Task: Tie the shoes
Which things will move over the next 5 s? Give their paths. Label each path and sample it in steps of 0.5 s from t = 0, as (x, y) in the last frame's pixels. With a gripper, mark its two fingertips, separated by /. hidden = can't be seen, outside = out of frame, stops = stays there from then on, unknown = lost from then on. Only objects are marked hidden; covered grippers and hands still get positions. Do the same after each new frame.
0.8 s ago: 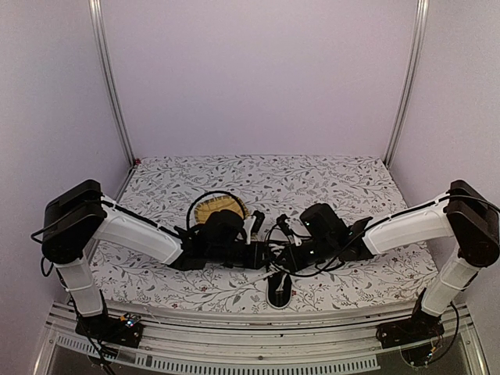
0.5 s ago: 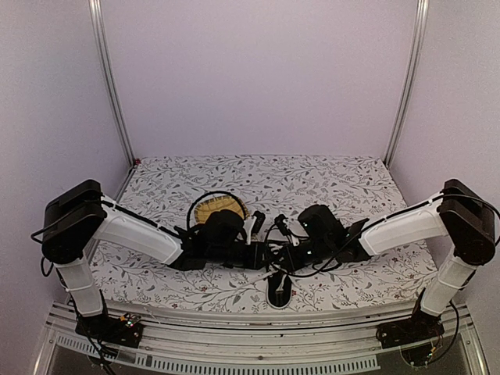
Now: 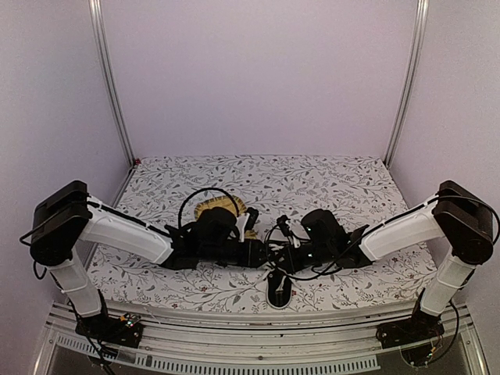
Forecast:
robot's left gripper: (264, 254)/(273, 254) (257, 255)/(263, 255) (261, 258)/(267, 258) (266, 260)/(271, 260) (271, 261)/(273, 261) (269, 262)/(269, 262) (269, 262)/(269, 262) (268, 261)/(268, 261) (254, 264)/(255, 264) (240, 267)/(240, 267) (235, 266)/(236, 266)
robot's right gripper: (273, 261)/(273, 261) (272, 261)/(273, 261) (272, 261)/(273, 261) (272, 261)/(273, 261) (274, 263)/(274, 262) (276, 255)/(283, 253) (268, 261)/(279, 255) (272, 255)/(272, 255) (289, 244)/(289, 244) (304, 246)/(304, 246) (309, 249)/(309, 249)

